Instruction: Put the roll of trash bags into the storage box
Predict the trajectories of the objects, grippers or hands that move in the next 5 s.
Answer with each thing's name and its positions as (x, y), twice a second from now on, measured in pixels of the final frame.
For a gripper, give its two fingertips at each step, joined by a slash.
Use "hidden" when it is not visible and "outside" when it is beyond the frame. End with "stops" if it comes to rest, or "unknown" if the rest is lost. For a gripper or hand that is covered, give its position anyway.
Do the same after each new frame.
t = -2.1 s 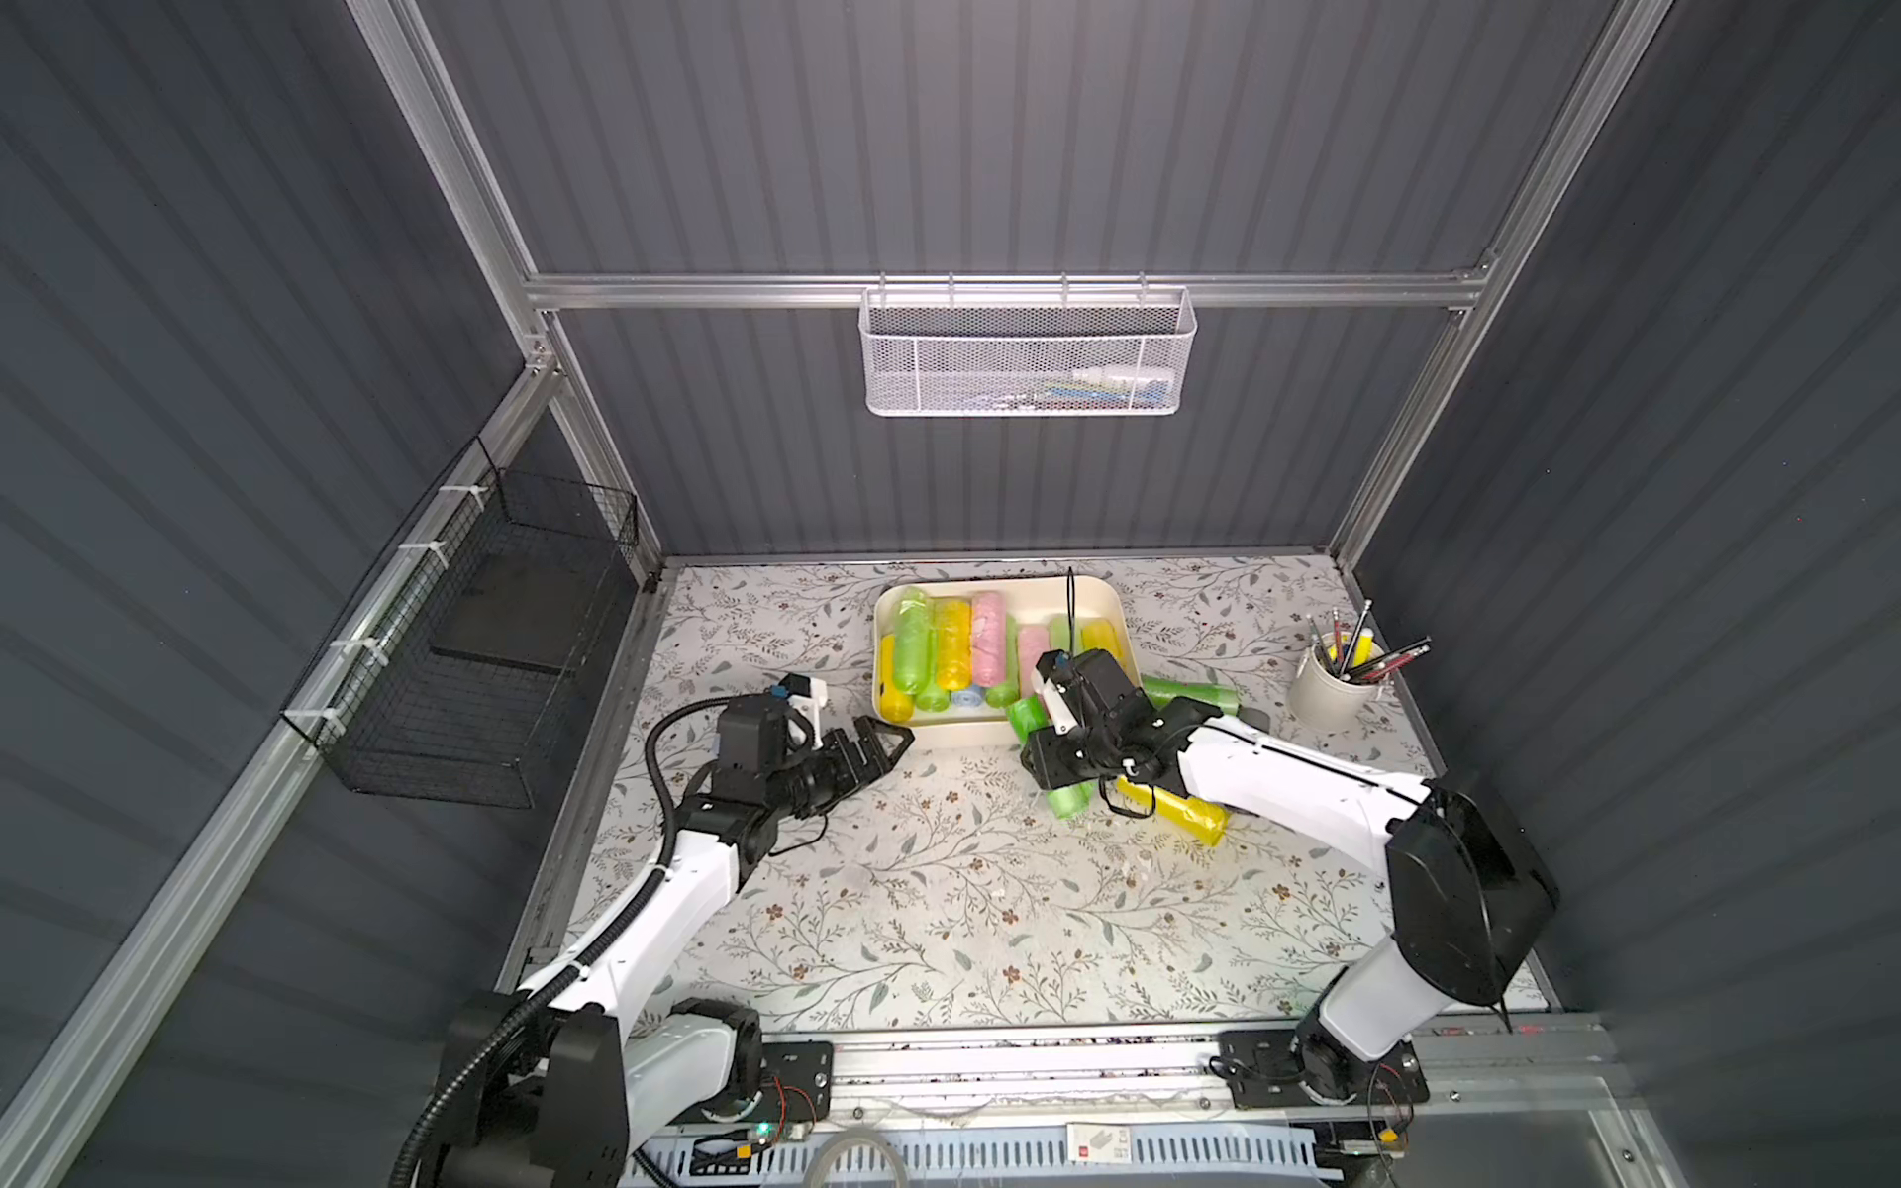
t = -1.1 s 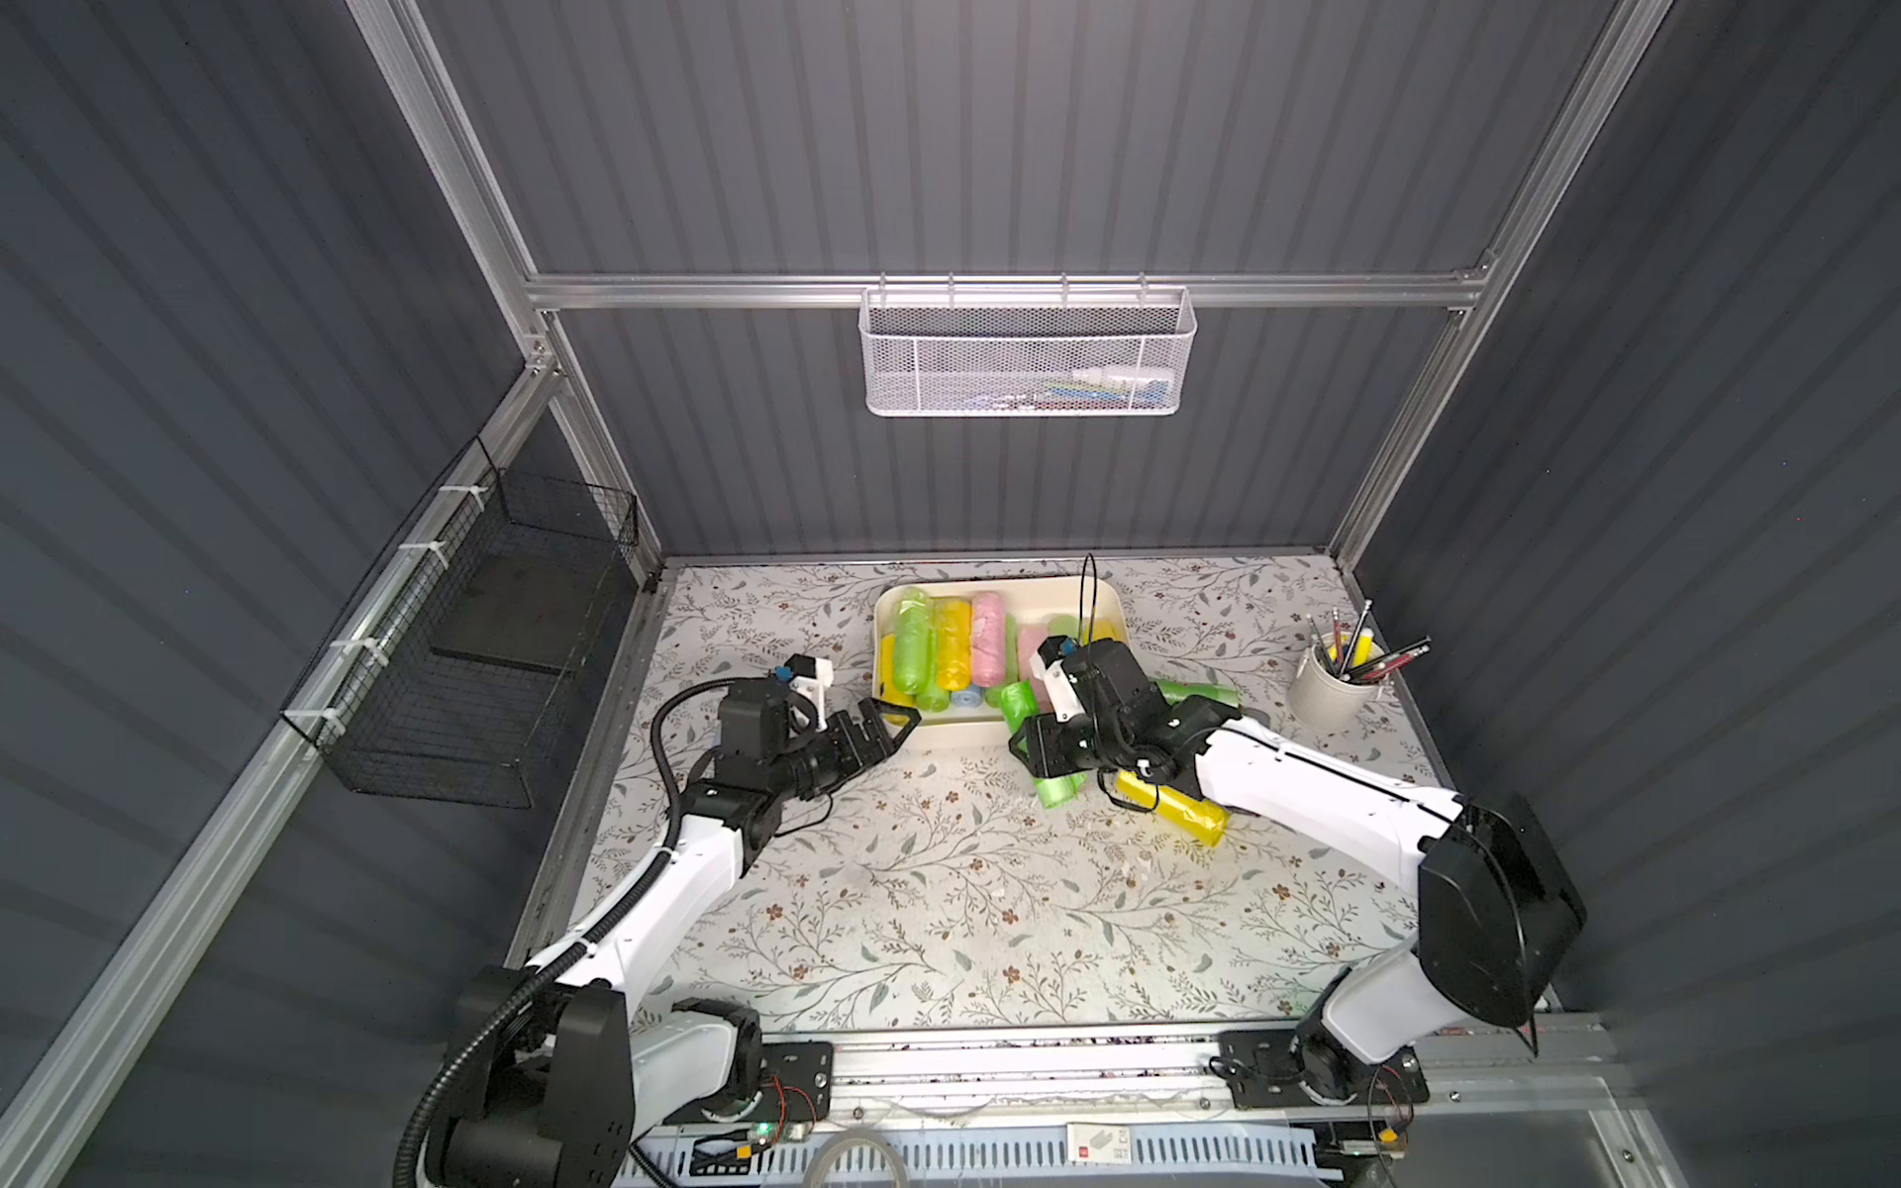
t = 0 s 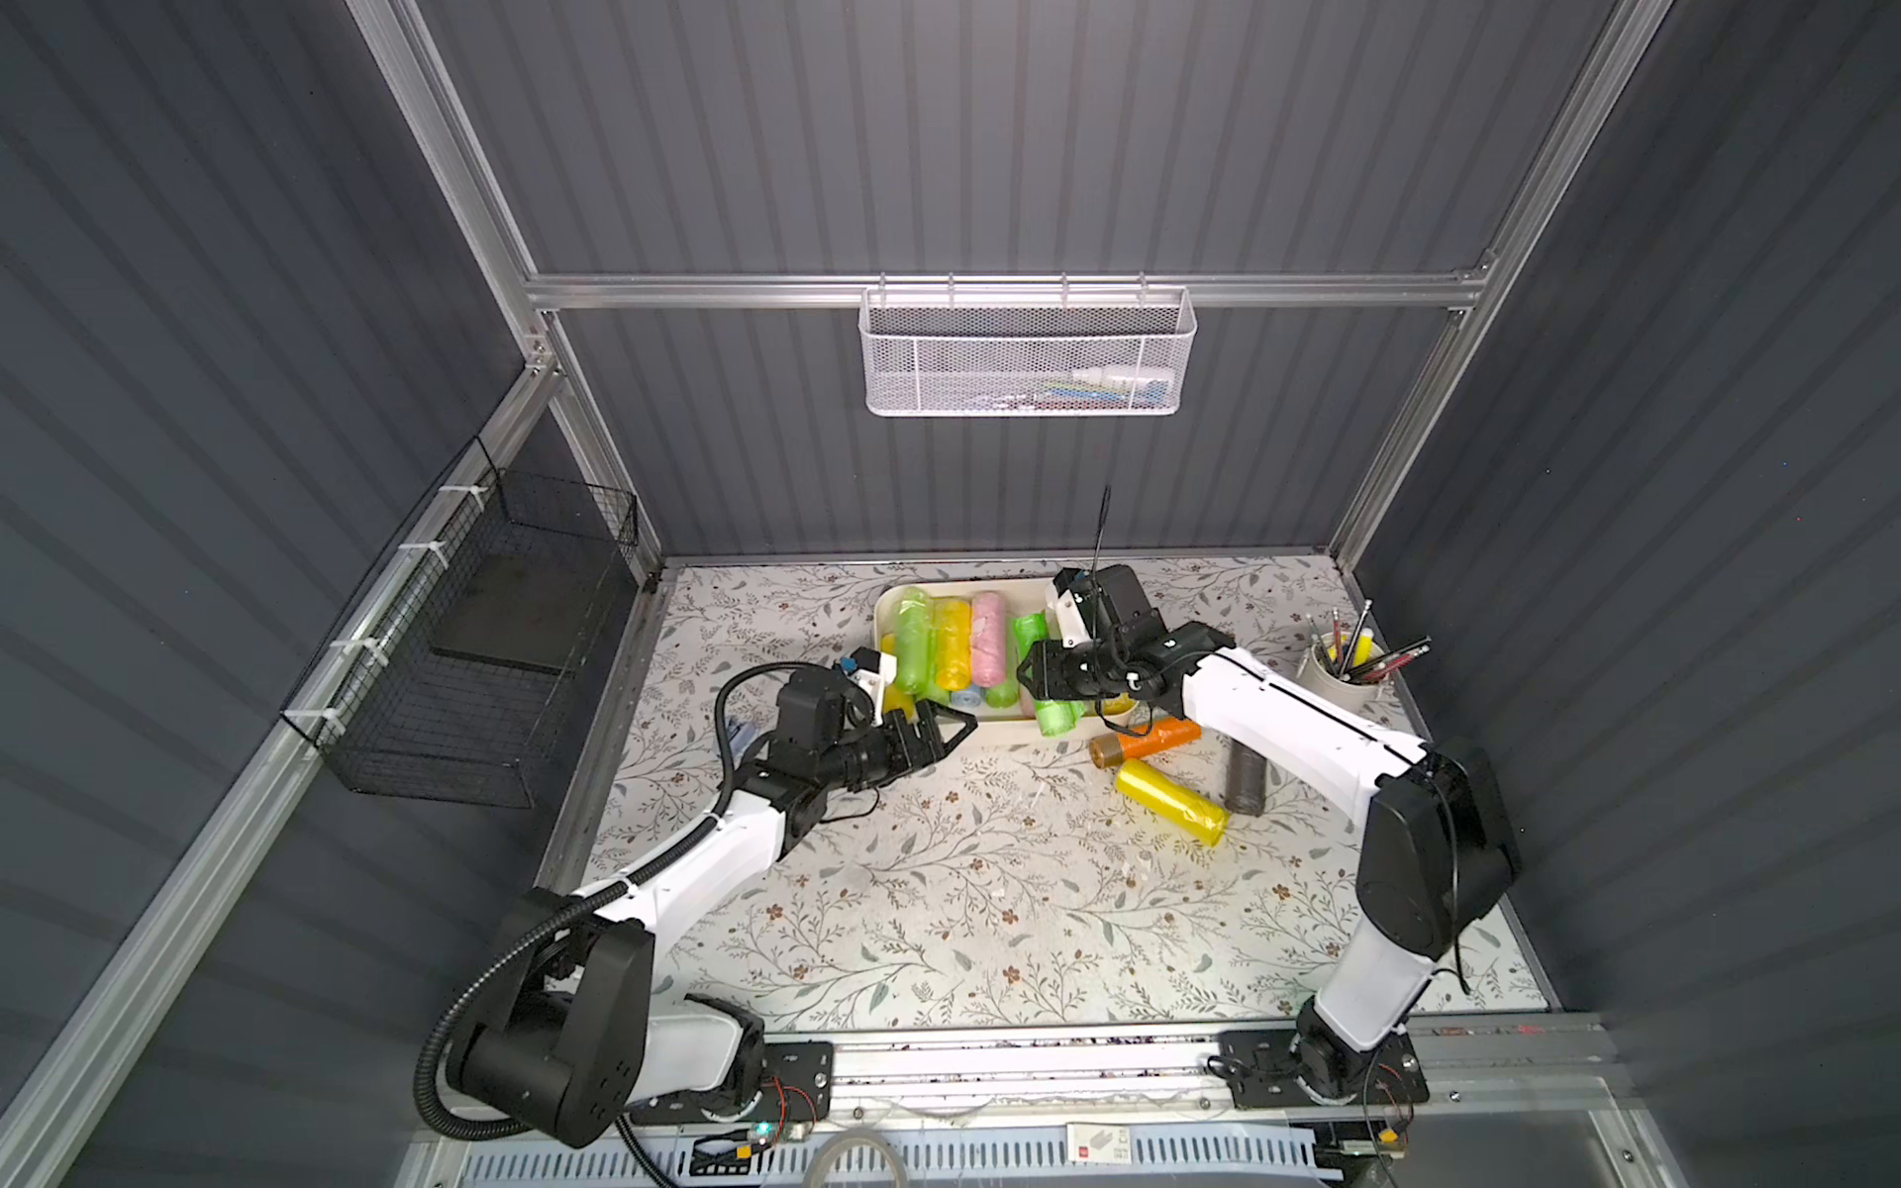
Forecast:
green trash bag roll: (1043, 674) (1043, 659) (1040, 641) (1037, 625) (1026, 631) stops
robot's left gripper: (932, 745)/(975, 723) (939, 731)/(980, 709) (947, 718)/(987, 695) (952, 701)/(991, 678) (952, 701)/(991, 678) (952, 701)/(991, 678) (952, 704)/(991, 680) (934, 704)/(977, 683) (900, 726)/(949, 709) (897, 750)/(946, 733) (919, 754)/(963, 732)
robot's right gripper: (1020, 673)/(1047, 672) (1021, 656)/(1047, 657) (1018, 636)/(1042, 639) (1020, 624)/(1042, 629) (1007, 628)/(1028, 635) (1003, 619)/(1029, 631) (1004, 601)/(1048, 622) (1042, 561)/(1093, 584) (1066, 644)/(1125, 656) (1100, 738)/(1169, 743) (1116, 783)/(1185, 781)

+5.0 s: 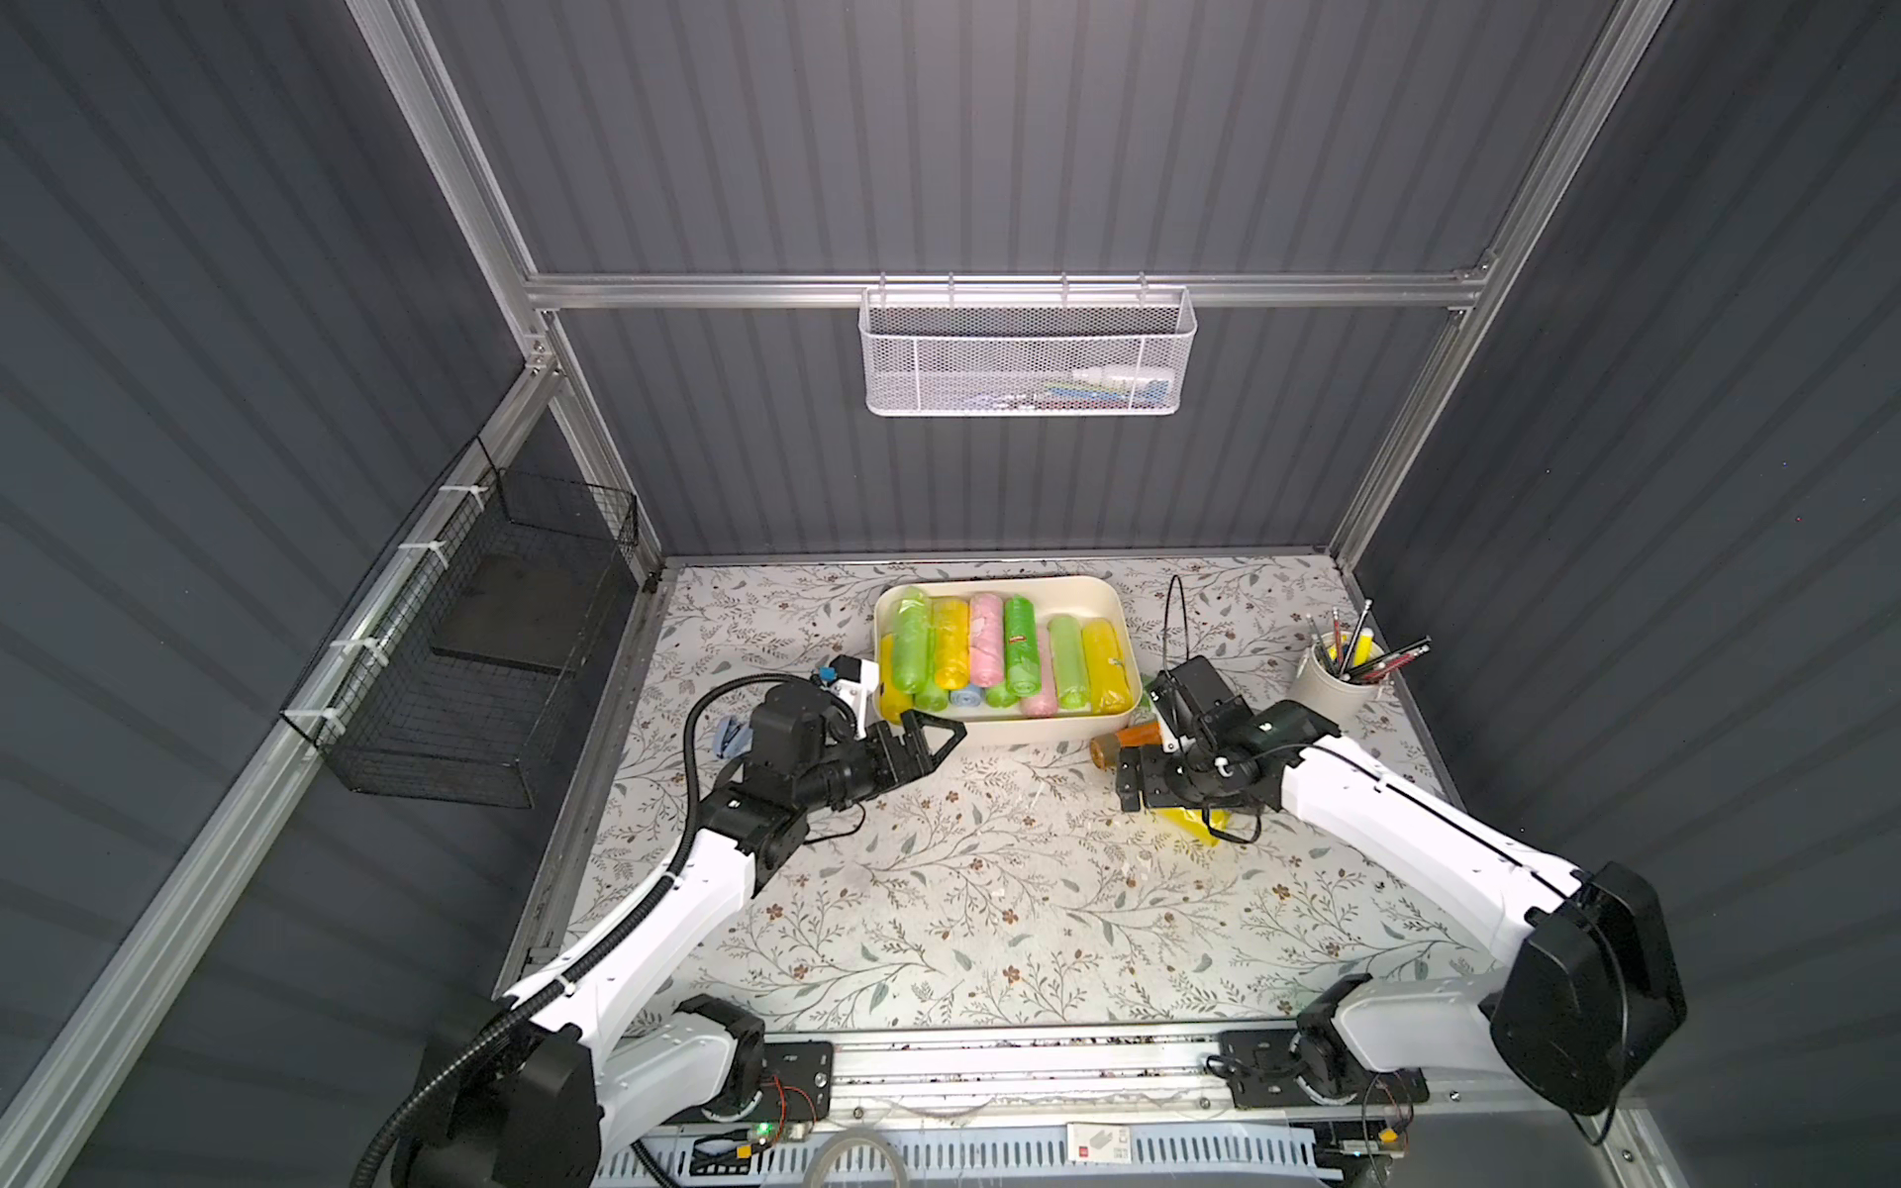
yellow trash bag roll: (1170, 802) (1170, 802) (1170, 802) (1171, 803) (1173, 804) (1168, 807) (1159, 798) (1142, 775) (1112, 737) (1088, 696) (1078, 666)
robot's left gripper: (919, 753)/(964, 731) (934, 745)/(978, 721) (939, 741)/(982, 716) (940, 744)/(983, 719) (940, 744)/(984, 719) (940, 744)/(984, 719) (941, 747)/(984, 721) (943, 746)/(986, 721) (952, 739)/(993, 713) (965, 721)/(1005, 694) (979, 702)/(1018, 675)
robot's right gripper: (1118, 785)/(1186, 782) (1123, 810)/(1189, 789) (1126, 815)/(1188, 791) (1128, 811)/(1185, 787) (1132, 807)/(1186, 786) (1138, 803)/(1176, 789) (1136, 789)/(1169, 779) (1118, 766)/(1150, 760) (1086, 723)/(1118, 719) (1059, 685)/(1090, 684) (1059, 652)/(1087, 656)

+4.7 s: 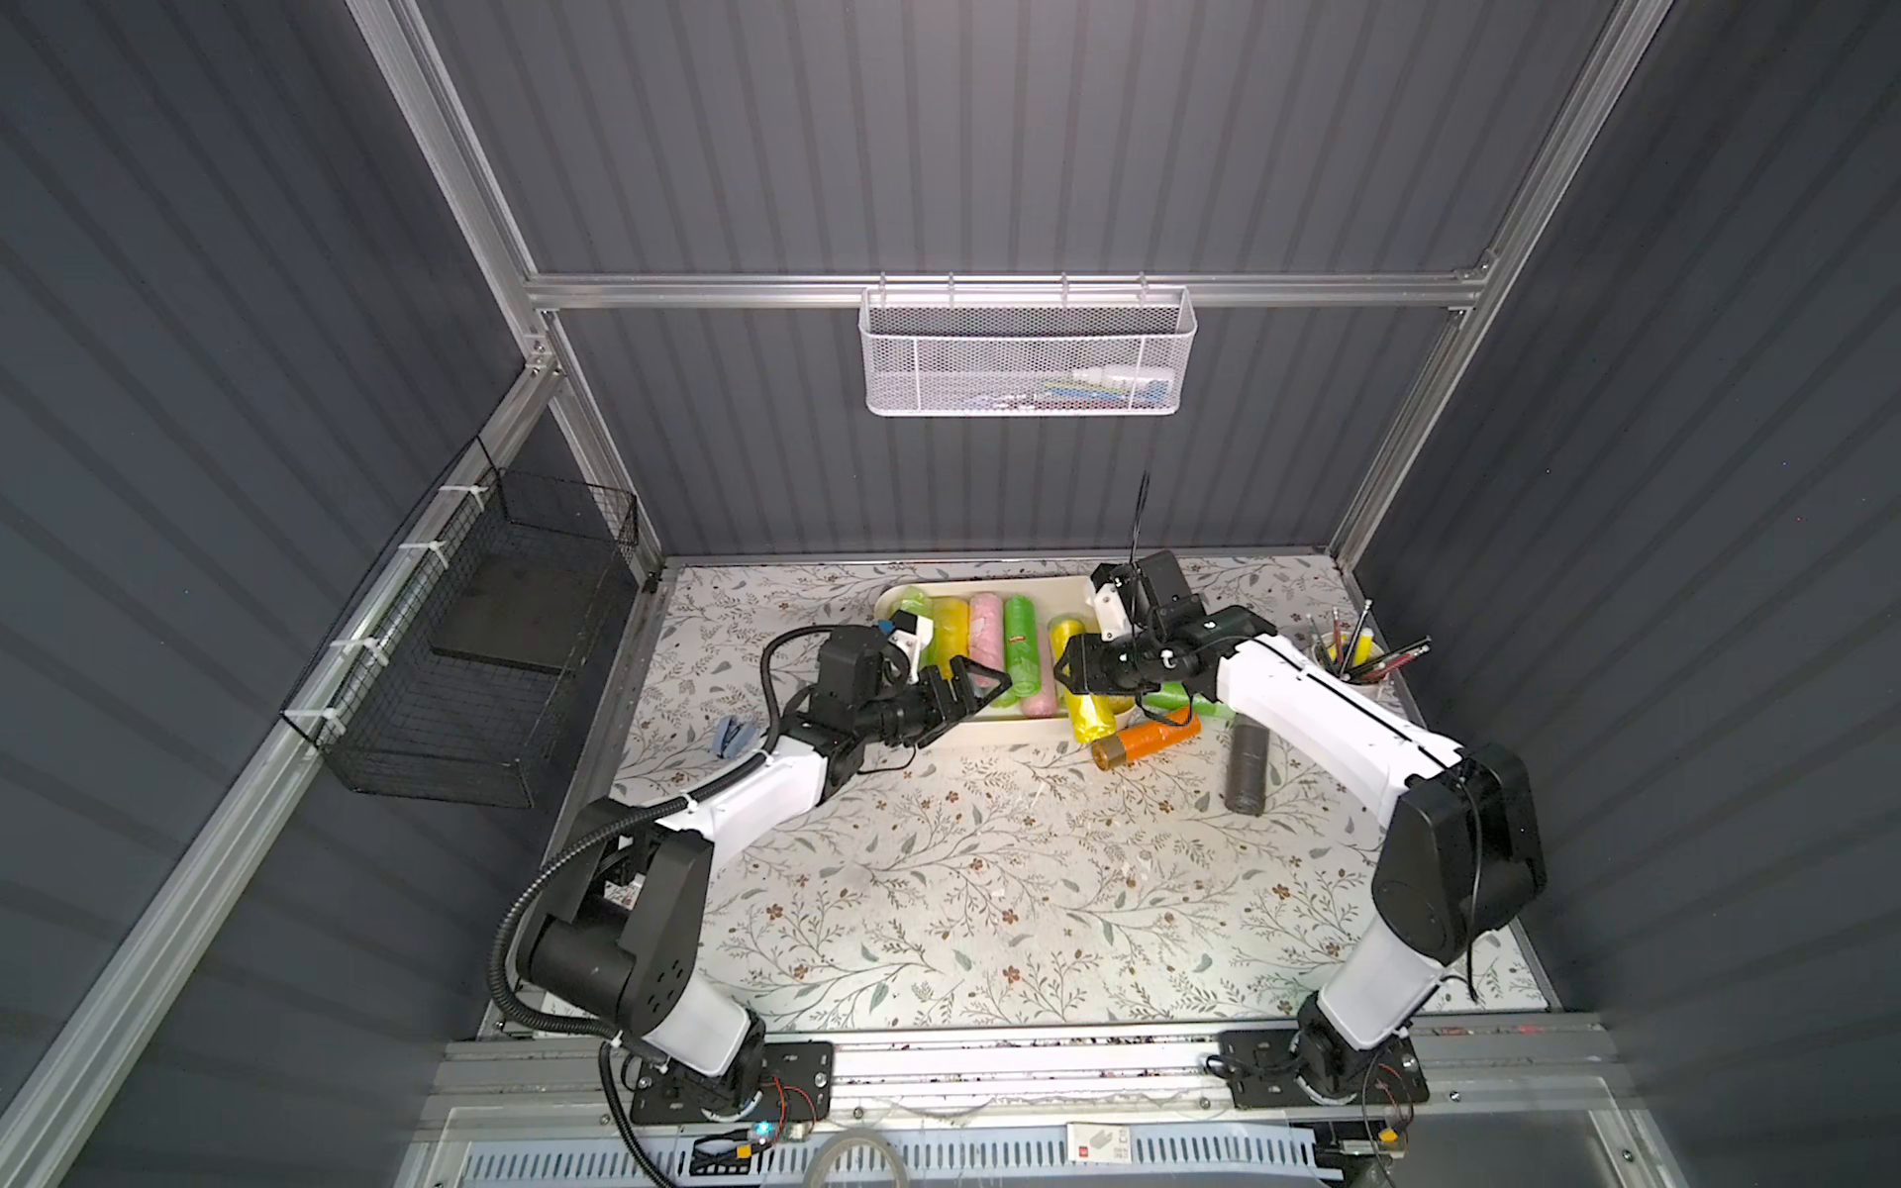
yellow trash bag roll: (1081, 680) (1075, 656) (1069, 642) (1058, 639) stops
gray trash bag roll: (1247, 760) (1247, 760) (1247, 760) (1247, 760) (1247, 760) (1247, 760) (1247, 760) (1247, 760) (1243, 760) (1242, 758) (1213, 731)
robot's left gripper: (971, 709)/(1010, 682) (987, 699)/(1025, 672) (1007, 693)/(1046, 668) (1009, 695)/(1048, 669) (1008, 696)/(1047, 671) (997, 697)/(1040, 678) (992, 717)/(1036, 699) stops
robot's right gripper: (1057, 672)/(1088, 671) (1060, 646)/(1087, 652) (1057, 628)/(1082, 635) (1041, 618)/(1066, 628) (1052, 594)/(1106, 611) (1164, 626)/(1234, 647) (1218, 767)/(1288, 801) (1226, 768)/(1280, 797) (1210, 737)/(1259, 758) (1222, 753)/(1255, 766) (1219, 739)/(1243, 751)

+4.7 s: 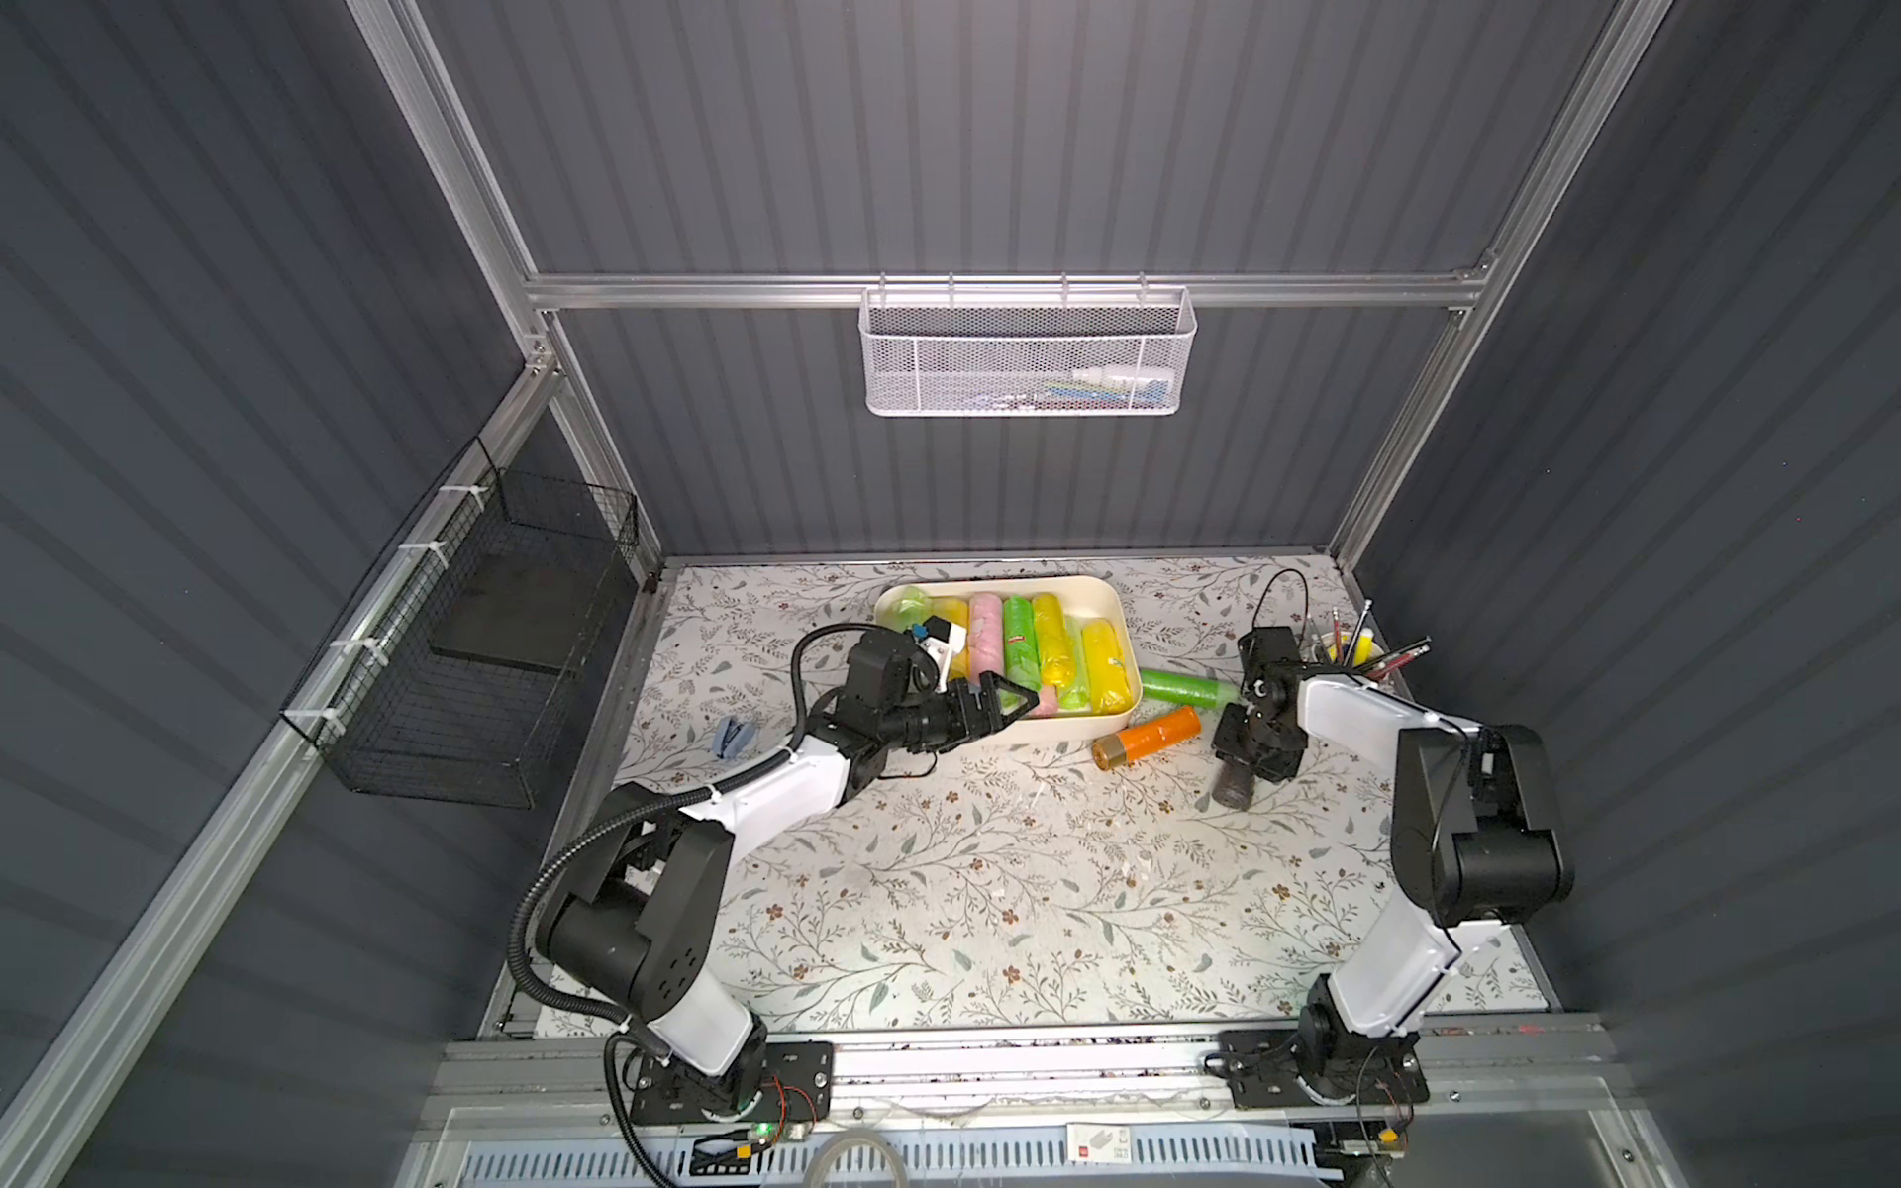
gray trash bag roll: (1239, 754) (1200, 720) (1161, 685) (1127, 649) (1100, 632) stops
robot's left gripper: (995, 719)/(1037, 700) (997, 722)/(1038, 703) (1005, 729)/(1044, 705) (1006, 725)/(1046, 701) (1001, 726)/(1043, 703) (1002, 721)/(1053, 708) (1075, 739)/(1133, 757) (1115, 729)/(1169, 765) (1125, 728)/(1177, 769) (1132, 741)/(1172, 776) (1131, 745)/(1155, 764)
robot's right gripper: (1227, 752)/(1250, 762) (1208, 729)/(1231, 740) (1136, 681)/(1159, 690) (1108, 645)/(1130, 651) (1080, 627)/(1108, 633) (1106, 596)/(1169, 605) (1209, 708)/(1280, 730) (1256, 768)/(1328, 795) stops

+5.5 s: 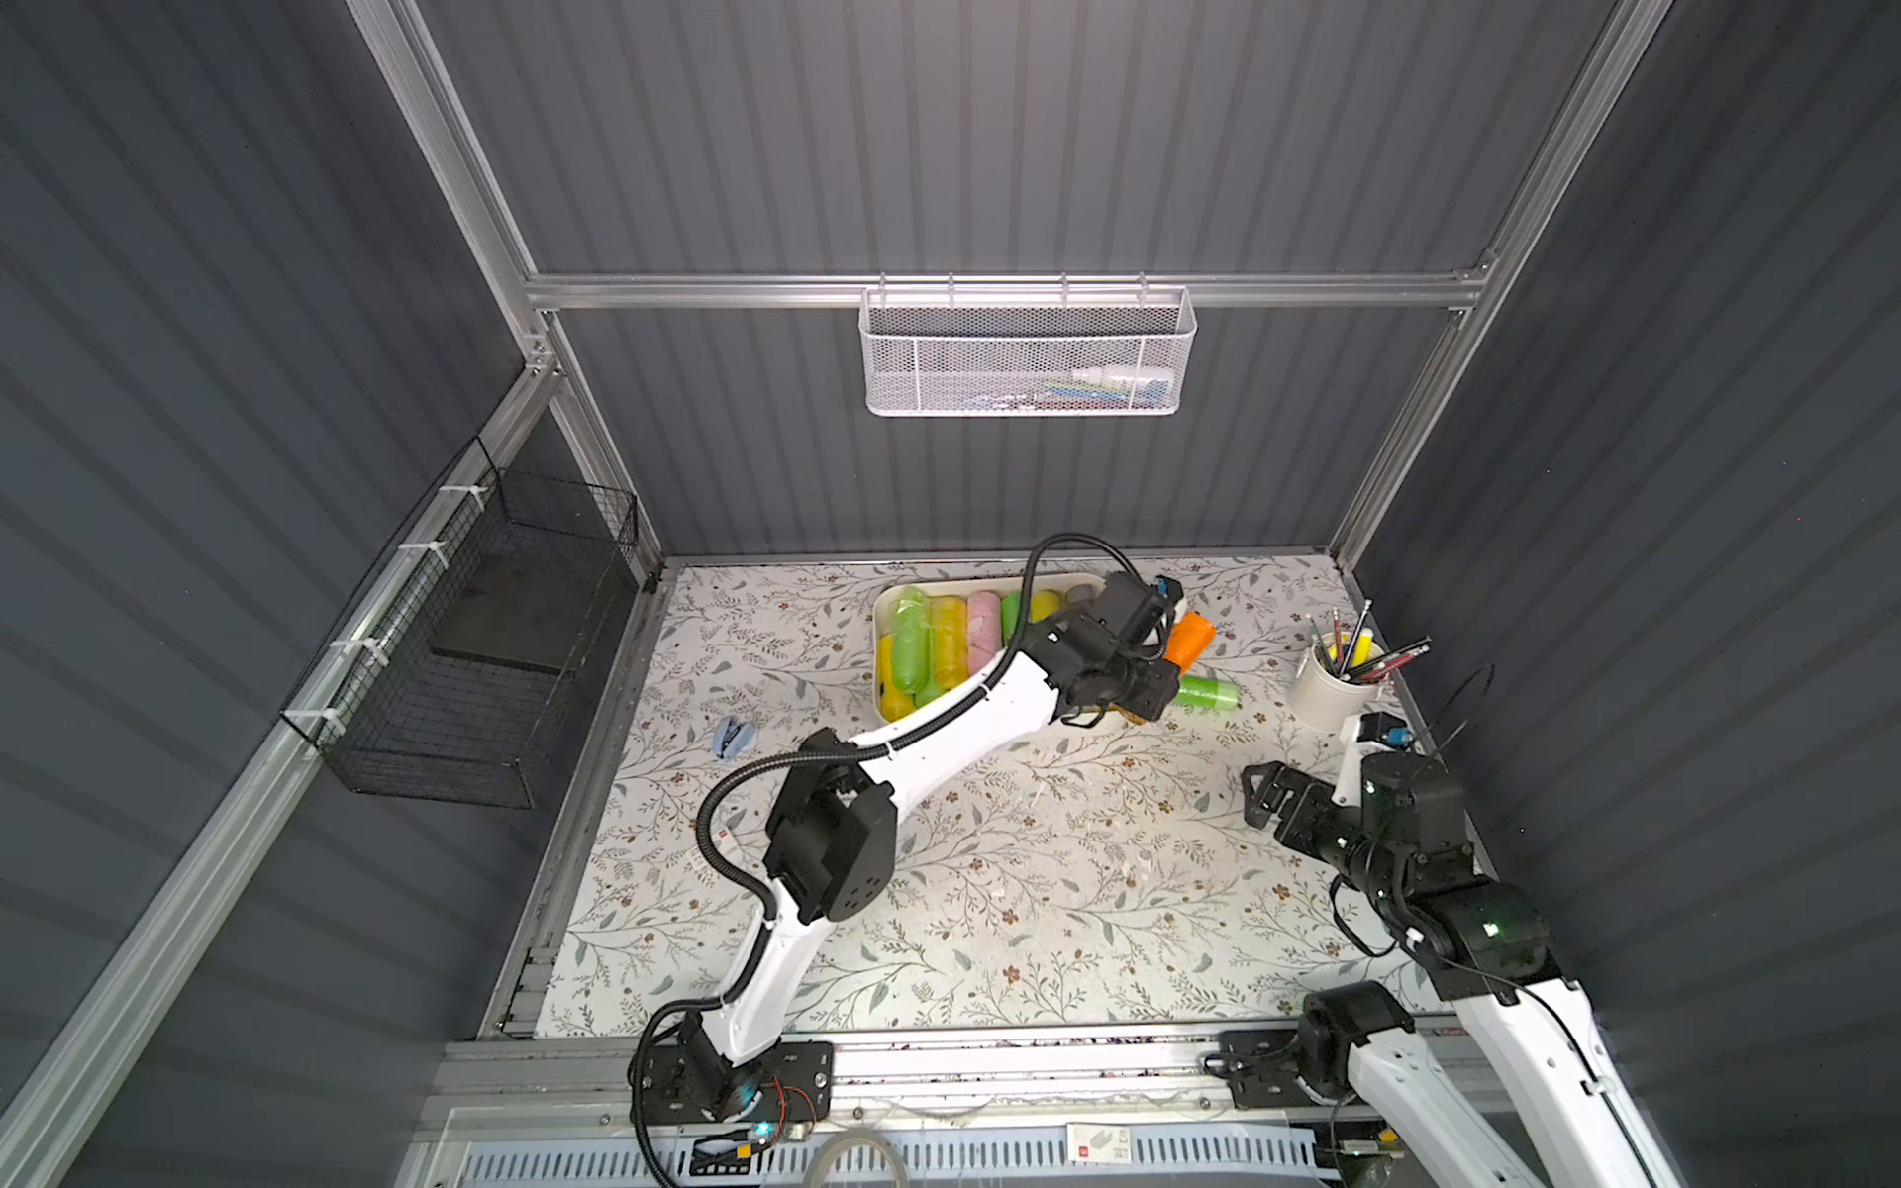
orange trash bag roll: (1167, 665) (983, 585) (939, 598) (927, 615) stops
robot's left gripper: (1140, 673)/(1171, 687) (971, 598)/(1001, 598) (921, 615)/(952, 613) (909, 630)/(948, 627) (896, 623)/(959, 618) (882, 618)/(951, 611) (876, 632)/(948, 625) stops
robot's right gripper: (1248, 773)/(1317, 800) (1235, 769)/(1303, 797) (1230, 770)/(1298, 797) (1222, 770)/(1289, 796) (1220, 755)/(1289, 781) (1197, 702)/(1257, 741) (1190, 653)/(1227, 709) (1184, 656)/(1204, 709) (1172, 660)/(1181, 707) (1168, 668)/(1171, 694) (1167, 664)/(1176, 687)

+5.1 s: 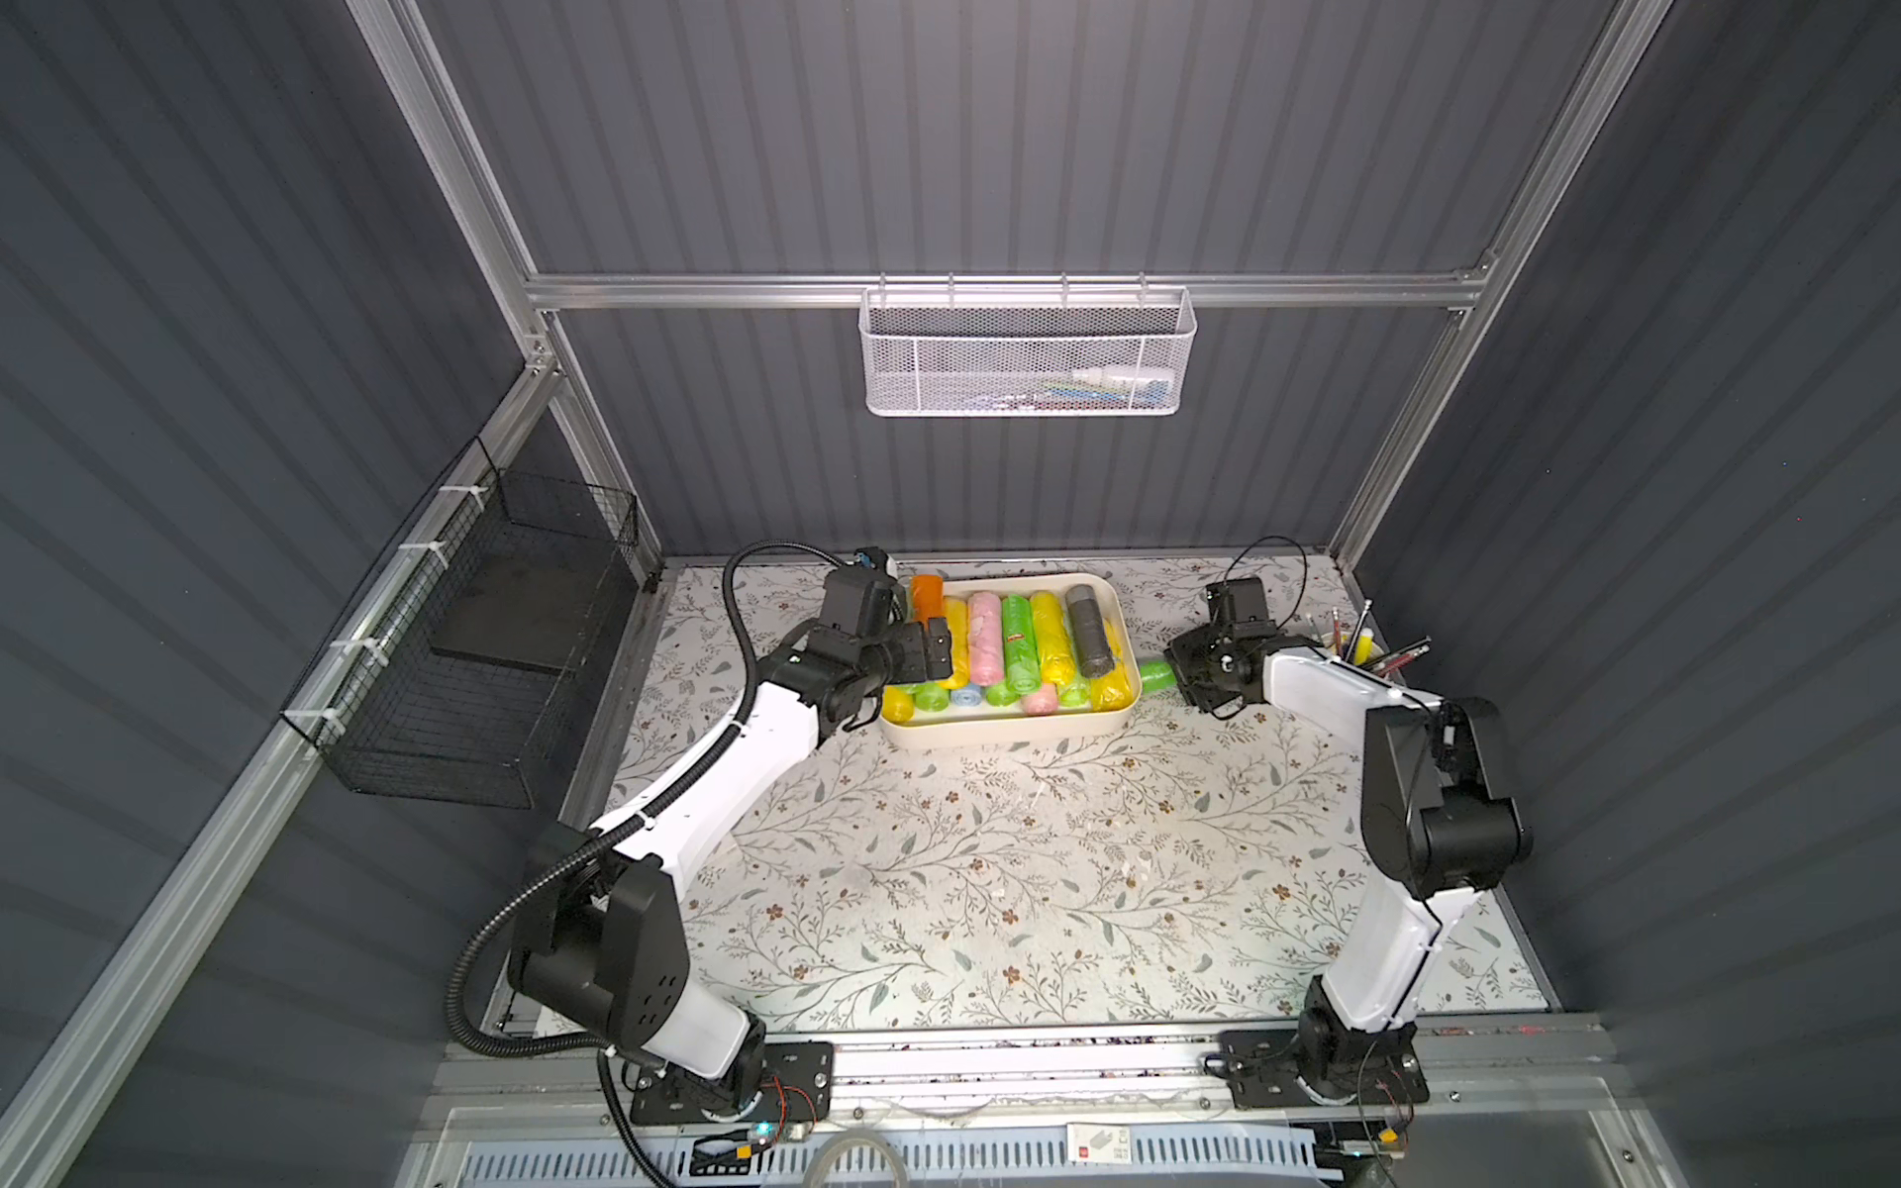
green trash bag roll: (1185, 668) (1173, 609) (1115, 600) (1082, 613) stops
robot's left gripper: (877, 644)/(949, 638) (878, 641)/(950, 635) (877, 643)/(949, 638) (879, 647)/(950, 642) (849, 646)/(924, 643) (757, 692)/(834, 683) (744, 720)/(816, 724) (755, 721)/(822, 733) (760, 723)/(832, 738) (762, 731)/(832, 741) (739, 713)/(808, 711)
robot's right gripper: (1169, 654)/(1179, 675) (1155, 600)/(1174, 615) (1078, 602)/(1102, 608) (1058, 614)/(1100, 616) (1066, 576)/(1133, 580) (1176, 627)/(1251, 637) (1266, 685)/(1345, 709) (1249, 714)/(1327, 727) (1265, 695)/(1340, 712) (1250, 695)/(1321, 705) (1243, 698)/(1312, 705)

